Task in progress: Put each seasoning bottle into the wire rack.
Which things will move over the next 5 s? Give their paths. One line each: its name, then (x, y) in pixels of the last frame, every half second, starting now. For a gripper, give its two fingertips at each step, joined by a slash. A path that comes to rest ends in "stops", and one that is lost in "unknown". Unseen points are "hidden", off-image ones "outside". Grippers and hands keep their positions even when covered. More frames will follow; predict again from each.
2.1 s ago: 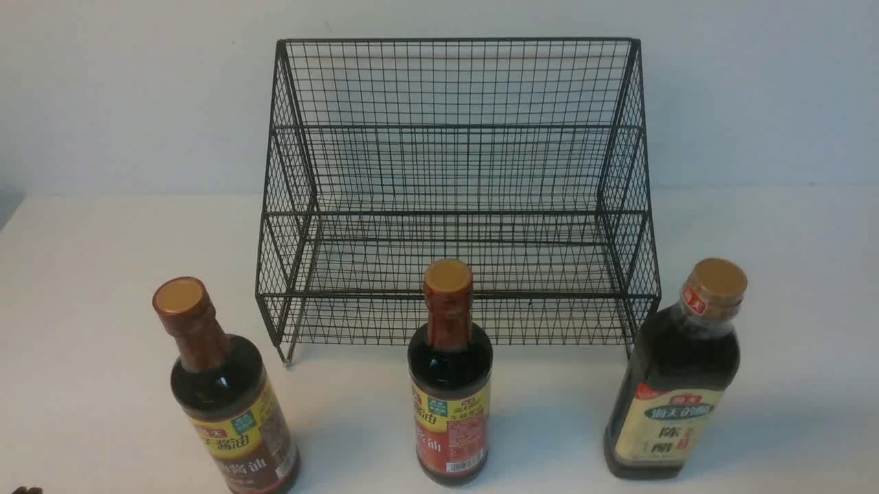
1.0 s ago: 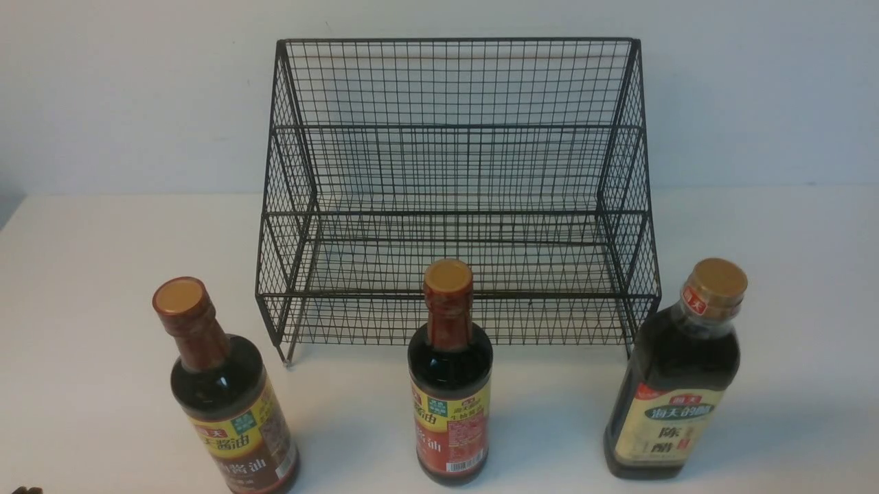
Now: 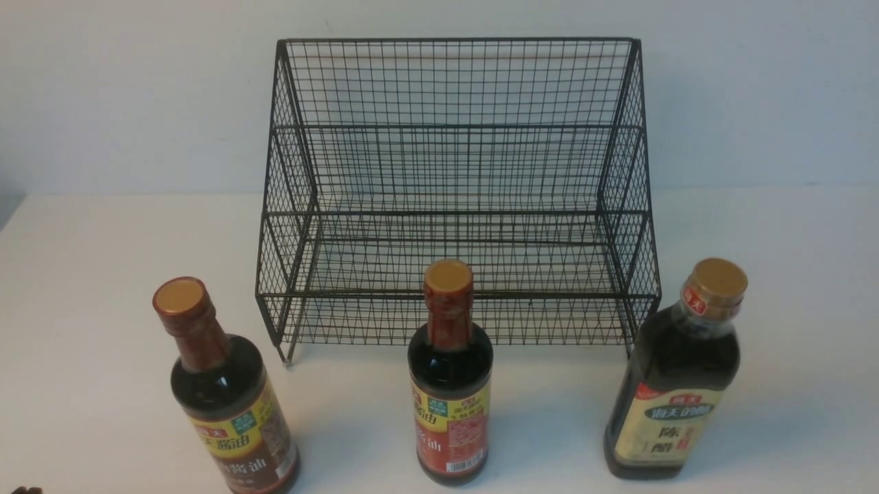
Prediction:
vinegar bottle with cream label: (676, 376) (677, 375) (679, 375) (690, 347) (711, 218) (632, 162) (626, 220) (622, 229) (615, 228) stops
robot's right gripper: outside (843, 325)/outside (682, 316)/(741, 299) (696, 308)/(729, 289) (701, 66)/(741, 50) (620, 54)/(655, 44) (623, 146)/(655, 134) (621, 148)/(653, 136) (609, 155)/(661, 136) (631, 4)/outside outside

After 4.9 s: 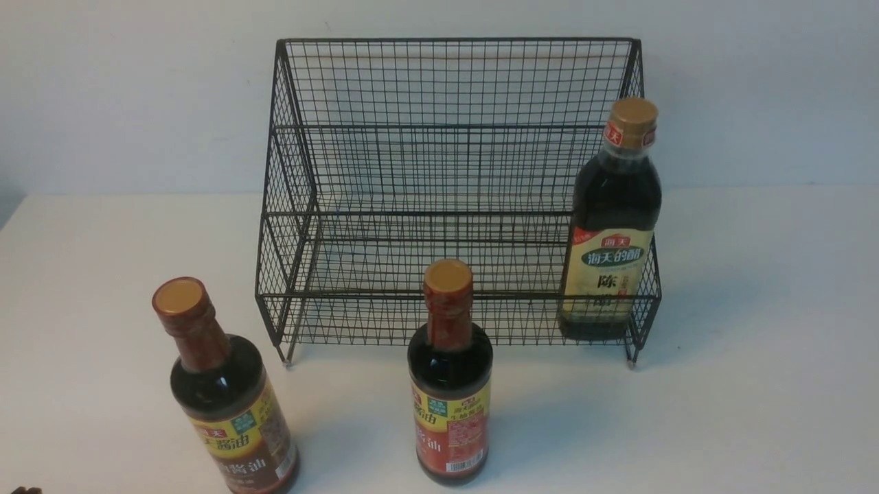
soy sauce bottle with brown label: (228, 394) (228, 394) (228, 394) (228, 394) (229, 386) (238, 340) (267, 274) (296, 208) (309, 206) (317, 221) (320, 226)
robot's left gripper: outside (82, 475)/(82, 475) (30, 391)/(33, 392) (131, 293)/(211, 331) (197, 291)/(240, 311) (181, 139)/(215, 165) outside (273, 37)/(300, 48) (291, 108)/(315, 121) (291, 108)/(315, 121) (285, 87)/(321, 106)

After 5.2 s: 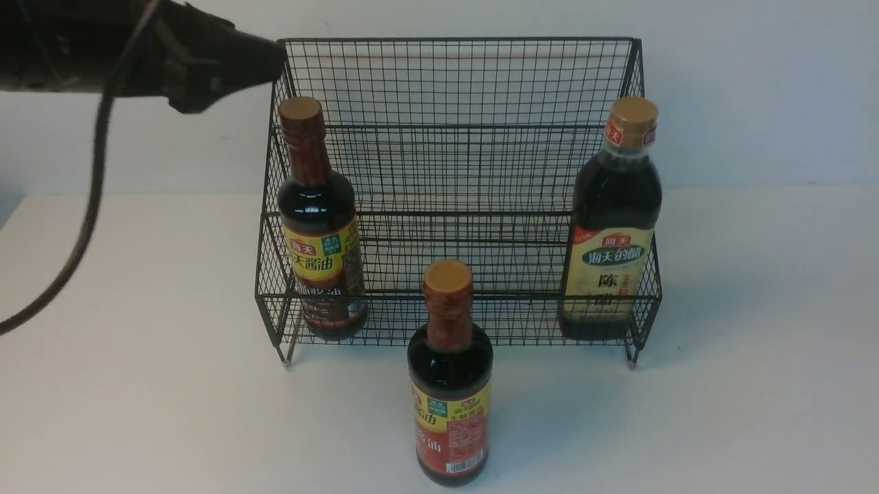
soy sauce bottle with red label: (450, 379) (450, 379) (450, 379) (445, 378) (430, 376) (448, 228) (472, 166) (479, 188) (485, 209) (491, 224) (492, 214)
robot's left gripper: (236, 35)/(277, 56) (356, 238)/(382, 280) (424, 264)/(464, 338) (442, 275)/(477, 322) (446, 277)/(462, 305) (472, 16)/(500, 41) (496, 46)/(523, 61) (488, 76)/(514, 91) (509, 125)/(532, 138) (501, 132)/(524, 145) (506, 126)/(527, 142)

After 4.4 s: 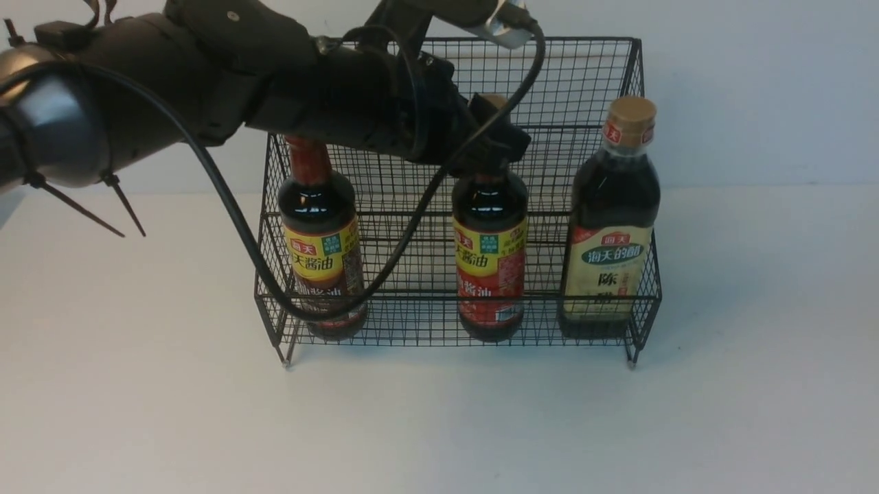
robot's left gripper: (502, 131)/(525, 144) (504, 129)/(525, 144) (509, 125)/(529, 143) (512, 143)/(531, 160) (506, 116)/(540, 146) (480, 39)/(506, 64) (453, 83)/(453, 83) (453, 83)/(453, 83) (448, 91)/(448, 91) (355, 154)/(355, 154) (107, 381)/(107, 381)

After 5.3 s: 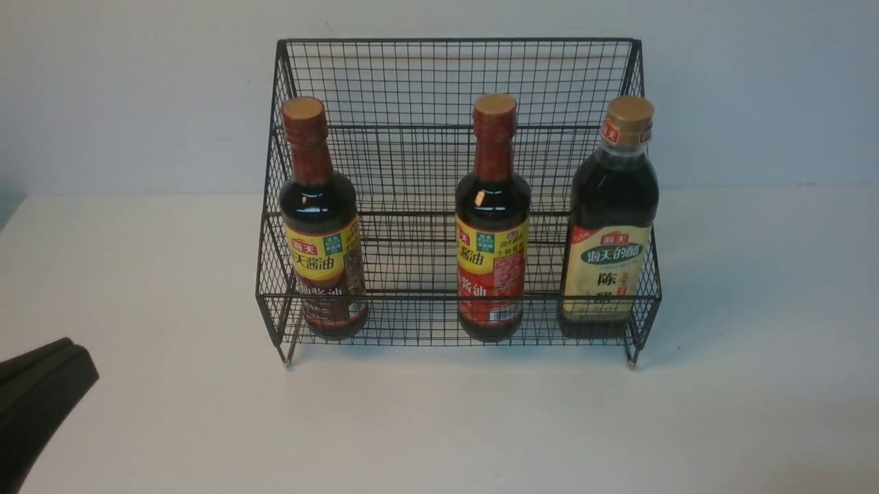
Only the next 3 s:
robot's left gripper: (81, 366)/(81, 366) (150, 470)/(150, 470) (22, 474)/(22, 474) outside stops

